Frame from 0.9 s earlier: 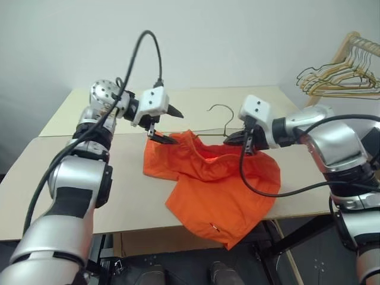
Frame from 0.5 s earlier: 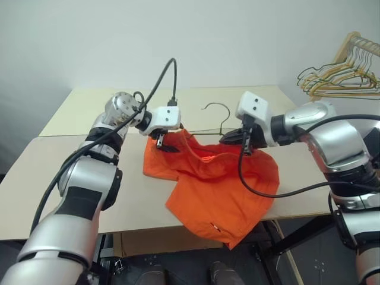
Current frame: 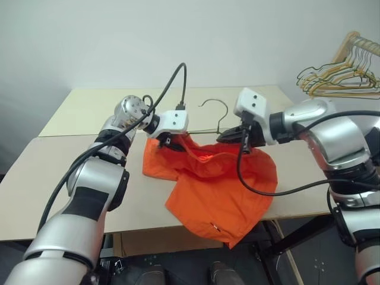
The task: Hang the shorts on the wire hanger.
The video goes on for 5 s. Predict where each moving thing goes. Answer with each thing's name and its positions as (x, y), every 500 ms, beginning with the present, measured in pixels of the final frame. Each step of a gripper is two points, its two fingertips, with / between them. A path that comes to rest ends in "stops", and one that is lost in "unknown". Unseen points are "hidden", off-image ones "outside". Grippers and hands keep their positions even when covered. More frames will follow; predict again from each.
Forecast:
orange shorts: (214, 184) (214, 184) (213, 182) (213, 181) (210, 182) (220, 188) (281, 181) (337, 169) (351, 181) (351, 195) (350, 204)
green wire hanger: (216, 132) (214, 133) (212, 132) (211, 132) (210, 135) (254, 144) (340, 142) hidden hidden hidden hidden
left gripper: (189, 136)/(186, 150) (185, 139)/(184, 144) (183, 138)/(182, 143) (181, 139)/(180, 144) (179, 144)/(178, 149) (182, 80)/(190, 106) (205, 71)/(218, 97) (202, 69)/(219, 93) (204, 71)/(220, 94) (206, 75)/(222, 100) (206, 75)/(222, 101)
right gripper: (217, 138)/(217, 141) (224, 136)/(222, 143) (256, 130)/(247, 151) (240, 156)/(240, 158) (238, 164)/(239, 166) (259, 188)/(259, 191) (316, 187)/(318, 190) outside outside outside outside

